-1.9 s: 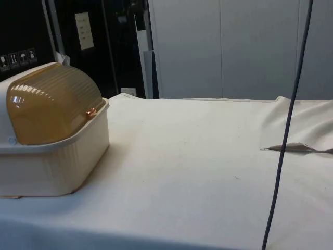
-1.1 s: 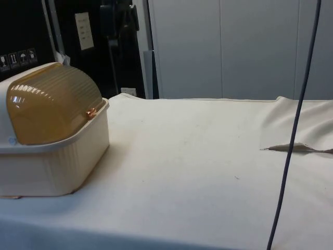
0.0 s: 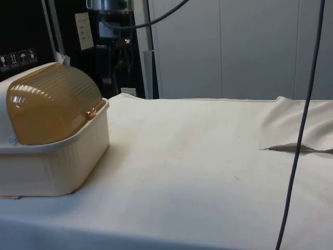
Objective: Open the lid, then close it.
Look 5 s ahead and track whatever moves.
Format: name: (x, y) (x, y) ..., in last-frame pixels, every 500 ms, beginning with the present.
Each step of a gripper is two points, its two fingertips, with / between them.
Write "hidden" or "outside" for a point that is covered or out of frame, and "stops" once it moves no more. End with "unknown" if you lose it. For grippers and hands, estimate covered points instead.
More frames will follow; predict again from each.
translucent amber lid: (54, 104) (54, 104) (54, 104) (54, 104) (54, 104) (54, 104) (54, 104) (54, 104) (52, 103) (48, 101) (45, 99)
black two-finger gripper: (107, 82)/(121, 73) (103, 98)/(117, 87) (99, 111)/(113, 99) (94, 117)/(108, 105) (95, 120)/(108, 107) (97, 121)/(108, 109) (97, 120)/(105, 112) (97, 120)/(101, 115) (95, 116)/(97, 113) (90, 109)/(93, 106) (86, 103)/(88, 100)

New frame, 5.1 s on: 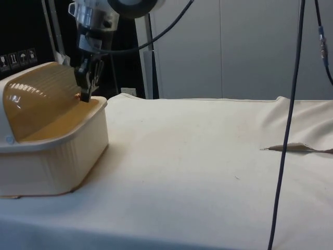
translucent amber lid: (44, 98) (41, 96) (37, 94) (33, 94) (30, 94) stops
black two-finger gripper: (84, 101)/(87, 98) (76, 94)/(79, 91) (68, 86)/(71, 84) (58, 79)/(61, 77) (48, 70)/(52, 68) (42, 55)/(46, 53) (38, 43)/(42, 41) (34, 39)/(38, 37) (24, 40)/(28, 39) (11, 41)/(29, 35) (5, 45)/(32, 37)

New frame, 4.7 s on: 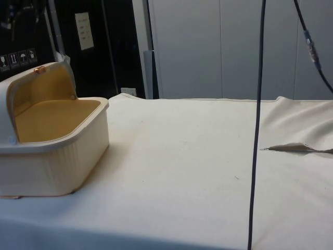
translucent amber lid: (29, 94) (29, 94) (29, 94) (29, 94) (29, 94) (29, 94) (29, 94) (29, 94) (31, 94) (35, 95) (39, 95)
black two-finger gripper: (6, 40)/(33, 32) (5, 48)/(32, 40) (3, 56)/(31, 47) (4, 63)/(31, 53) (7, 66)/(32, 56) (11, 69)/(28, 63) (18, 72)/(23, 70) (24, 71)/(28, 69) (32, 73)/(36, 70) (44, 77)/(48, 75) (56, 82)/(59, 79)

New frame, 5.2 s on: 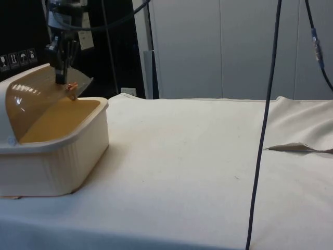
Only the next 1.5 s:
translucent amber lid: (41, 95) (49, 101) (53, 104) (54, 104)
black two-finger gripper: (61, 83)/(64, 81) (75, 97)/(78, 94) (91, 110)/(94, 106) (107, 113)/(109, 110)

